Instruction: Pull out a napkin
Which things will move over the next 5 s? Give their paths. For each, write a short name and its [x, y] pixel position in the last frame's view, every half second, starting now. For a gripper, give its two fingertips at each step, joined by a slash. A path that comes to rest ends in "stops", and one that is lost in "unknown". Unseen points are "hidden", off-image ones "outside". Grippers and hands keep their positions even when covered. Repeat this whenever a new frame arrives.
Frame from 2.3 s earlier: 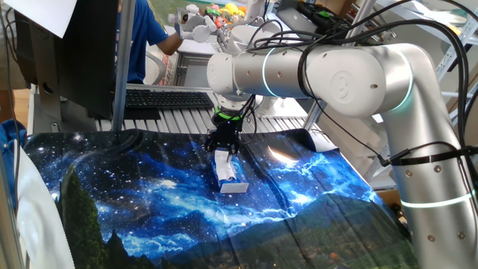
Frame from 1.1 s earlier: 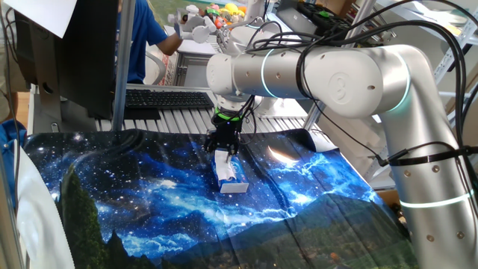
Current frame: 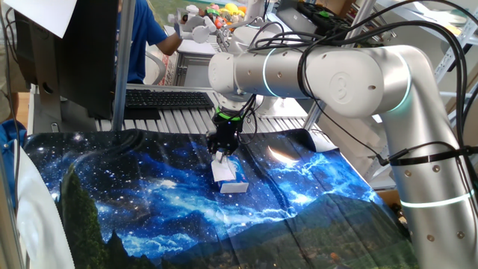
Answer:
gripper: [214, 161]/[220, 162] [216, 161]/[219, 162] [217, 159]/[219, 160] [218, 158]/[220, 159] [219, 156]/[222, 157] [220, 155]/[223, 156] [222, 154]/[224, 155] [224, 152]/[226, 153] [225, 150]/[227, 151] stops

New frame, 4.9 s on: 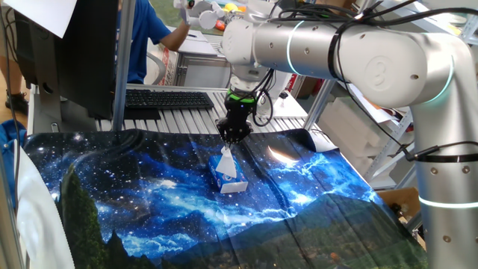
white napkin: [226, 164] [226, 164] [226, 164] [226, 164] [226, 164] [226, 163] [227, 161] [229, 157] [231, 155] [233, 153] [233, 151]
gripper: [227, 149]/[229, 149] [227, 149]/[229, 149] [227, 149]/[229, 149] [226, 149]/[229, 149] [227, 149]/[229, 149] [228, 147]/[230, 148] [230, 144]/[232, 145] [233, 140]/[236, 140] [236, 137]/[238, 137] [239, 134]/[241, 134] [243, 130]/[245, 131]

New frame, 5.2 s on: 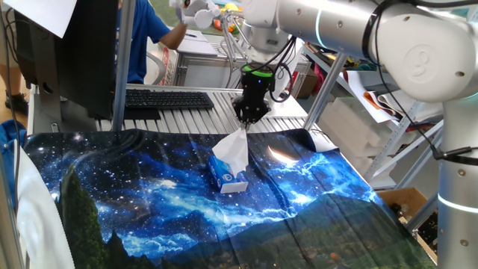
gripper: [244, 129]/[246, 129] [246, 128]/[249, 129] [246, 128]/[249, 129] [247, 129]/[249, 129] [246, 129]/[248, 129] [238, 135]/[241, 135] [237, 141]/[239, 142] stops

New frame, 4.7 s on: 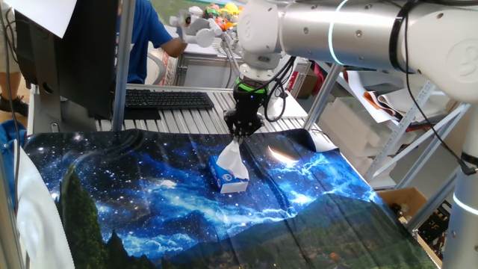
white napkin: [232, 160] [232, 158] [232, 158] [231, 158] [228, 161] [224, 162] [221, 161] [218, 160] [218, 161] [215, 164] [213, 165]
gripper: [237, 143]/[239, 143] [235, 140]/[238, 140] [235, 140]/[238, 140] [236, 140]/[238, 141] [234, 142]/[236, 142] [231, 142]/[233, 143] [228, 141]/[231, 142] [226, 140]/[228, 141] [225, 141]/[227, 142] [223, 143]/[225, 143] [221, 144]/[224, 145]

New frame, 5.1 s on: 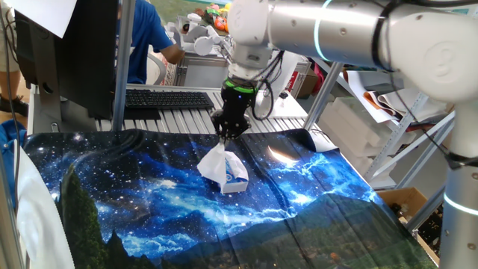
white napkin: [213, 165] [209, 156] [209, 152] [211, 158] stops
gripper: [221, 144]/[223, 145] [217, 134]/[220, 135] [216, 131]/[219, 132] [218, 138]/[221, 139] [219, 141]/[221, 142] [218, 139]/[220, 139] stops

